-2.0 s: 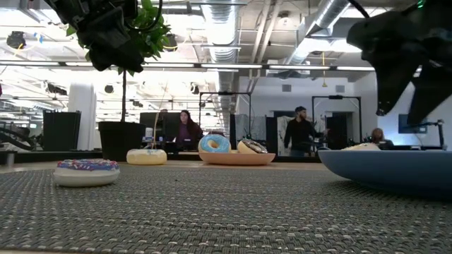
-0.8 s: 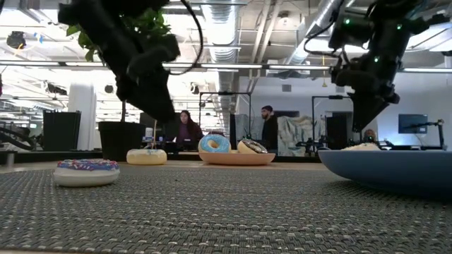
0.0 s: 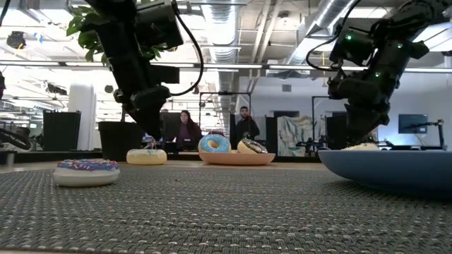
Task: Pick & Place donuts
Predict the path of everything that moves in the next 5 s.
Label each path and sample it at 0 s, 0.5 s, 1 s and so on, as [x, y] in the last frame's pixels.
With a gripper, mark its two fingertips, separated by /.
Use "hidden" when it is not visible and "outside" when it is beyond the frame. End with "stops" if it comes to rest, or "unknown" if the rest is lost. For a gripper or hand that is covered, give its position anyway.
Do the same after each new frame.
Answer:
robot's left gripper: [152, 135]/[158, 139] [150, 145]/[159, 148] [151, 154]/[161, 158] [155, 148]/[168, 151] [142, 144]/[151, 148] [139, 144]/[148, 147] [143, 137]/[153, 140] [147, 148]/[160, 149] [143, 156]/[156, 160] [146, 156]/[156, 159] [148, 156]/[156, 158]

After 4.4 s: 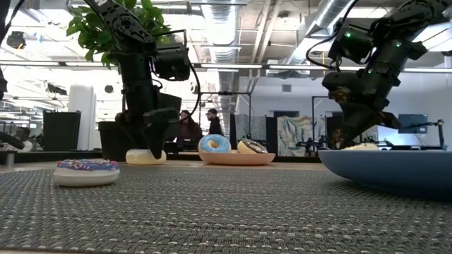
white donut with blue drizzle: [146, 157] [148, 157] [149, 157] [150, 157] [150, 157] [150, 157] [150, 157] [154, 157] [155, 156] [154, 156] [164, 146]
robot's left gripper: [146, 156]/[157, 159] [147, 156]/[155, 158] [176, 134]/[185, 134] [167, 126]/[176, 127] [149, 146]/[163, 148] [150, 148]/[162, 149] [146, 165]/[157, 169] [156, 161]/[167, 164] [156, 161]/[164, 163] [153, 161]/[160, 163] [162, 154]/[168, 155]

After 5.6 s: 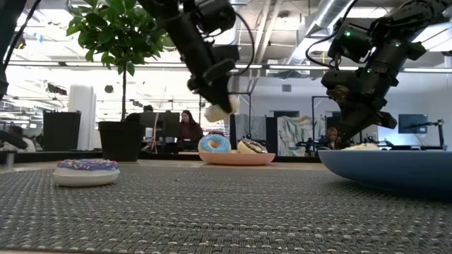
white donut with blue drizzle: [222, 109] [237, 126] [235, 131] [237, 142] [239, 145] stops
robot's left gripper: [223, 113]/[228, 114] [239, 130]/[243, 133] [238, 134]/[242, 138] [235, 136]/[242, 142] [233, 136]/[240, 143] [232, 120]/[240, 125] [205, 91]/[216, 88] [179, 63]/[190, 48] [171, 49]/[173, 27] [180, 58]/[191, 42] [155, 81]/[159, 65]

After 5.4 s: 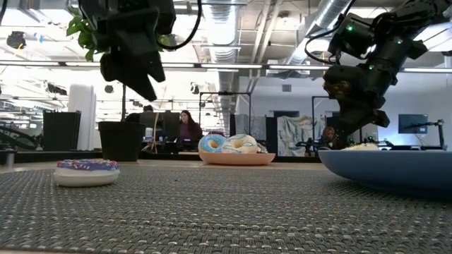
purple sprinkled donut: [86, 173] [86, 173] [86, 173] [86, 173] [84, 173] [81, 173] [138, 138] [202, 134] [276, 126] [350, 117] [363, 125]
robot's left gripper: [155, 100]/[162, 83] [165, 82]/[150, 70] [153, 138]/[114, 138] [128, 172]/[83, 186] [108, 181]/[58, 196] [107, 181]/[68, 193] [160, 148]/[139, 154] [212, 134]/[206, 145] [335, 86]/[338, 91] [375, 103]/[380, 103] [376, 129]/[383, 130]
robot's right gripper: [336, 139]/[336, 139] [336, 139]/[336, 139] [337, 140]/[337, 140] [334, 138]/[334, 138] [333, 138]/[333, 138] [333, 138]/[333, 138] [333, 138]/[333, 138] [334, 139]/[334, 139] [339, 141]/[339, 141] [362, 151]/[362, 151] [364, 152]/[365, 152]

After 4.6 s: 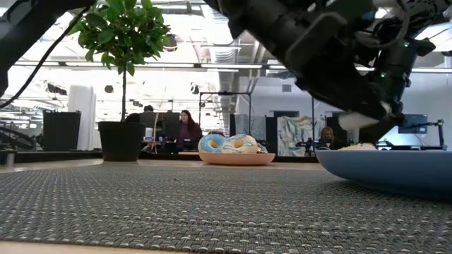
purple sprinkled donut: [364, 116] [362, 128] [343, 150] [343, 150] [343, 150] [343, 150] [343, 150] [343, 150] [343, 150] [343, 150] [346, 152]
robot's left gripper: [377, 115]/[382, 114] [375, 130]/[381, 132] [369, 130]/[377, 134] [321, 104]/[325, 104] [231, 117]/[231, 117] [168, 92]/[168, 92] [136, 78]/[136, 78] [122, 28]/[122, 28] [116, 49]/[116, 49] [114, 68]/[114, 68] [114, 70]/[114, 70]
robot's right gripper: [362, 151]/[362, 151] [365, 152]/[365, 152] [365, 152]/[365, 152] [365, 152]/[365, 152] [361, 151]/[361, 151] [350, 147]/[350, 147] [315, 127]/[316, 127] [314, 126]/[315, 126] [304, 116]/[304, 116] [296, 76]/[294, 84] [338, 119]/[320, 122]

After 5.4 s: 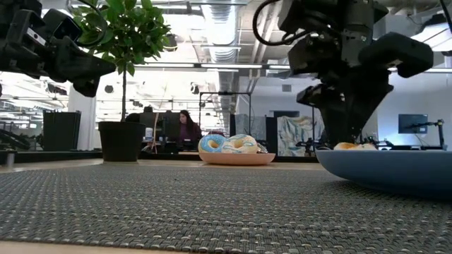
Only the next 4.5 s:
robot's right gripper: [350, 143]/[335, 146] [356, 145]/[348, 146] [354, 146]/[351, 146] [345, 141]/[345, 141] [328, 102]/[328, 102] [345, 100]/[345, 100] [362, 105]/[362, 105] [359, 61]/[359, 61] [363, 70]/[363, 70] [363, 70]/[363, 70]

